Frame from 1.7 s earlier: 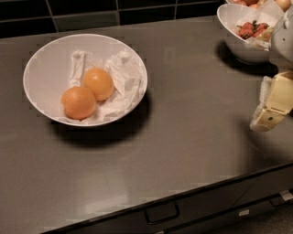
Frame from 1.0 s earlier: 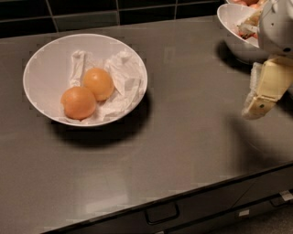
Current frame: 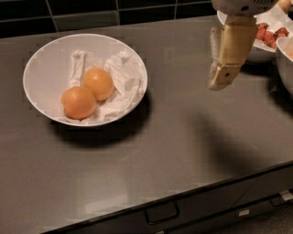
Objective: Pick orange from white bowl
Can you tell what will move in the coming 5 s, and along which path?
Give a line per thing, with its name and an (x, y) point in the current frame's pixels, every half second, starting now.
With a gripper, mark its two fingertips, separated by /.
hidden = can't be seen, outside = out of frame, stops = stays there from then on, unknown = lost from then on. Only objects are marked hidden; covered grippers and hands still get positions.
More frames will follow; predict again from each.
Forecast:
robot gripper: (213, 88)/(192, 0) (187, 84)/(156, 2) (171, 79)/(136, 5) (160, 75)/(121, 9) (143, 72)/(104, 13) (140, 72)/(100, 15) (130, 72)/(87, 18) (123, 72)/(80, 23) (117, 74)/(81, 35) (112, 77)/(84, 46) (109, 81)/(87, 58)

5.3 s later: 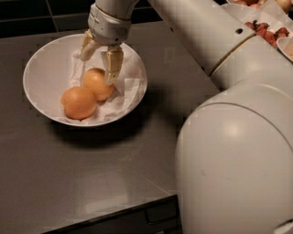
robot gripper: (108, 84)/(83, 59) (106, 85)/(81, 61) (105, 87)/(80, 63) (106, 90)/(80, 66) (106, 93)/(81, 69) (106, 96)/(81, 72) (106, 97)/(81, 74) (107, 97)/(82, 74) (108, 97)/(82, 75) (109, 97)/(84, 76) (110, 97)/(85, 76)

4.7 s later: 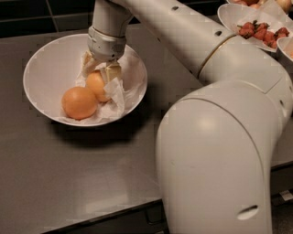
yellowish orange: (101, 86) (102, 86) (102, 86) (102, 86) (102, 86) (102, 86) (102, 84) (102, 82) (101, 78) (103, 72) (104, 67)
robot gripper: (109, 97)/(85, 76) (110, 97)/(85, 76) (110, 97)/(86, 77) (111, 97)/(86, 77) (111, 97)/(87, 78) (111, 97)/(88, 79) (111, 97)/(87, 77) (111, 97)/(86, 75) (111, 96)/(84, 72) (112, 93)/(84, 65) (113, 90)/(84, 58)

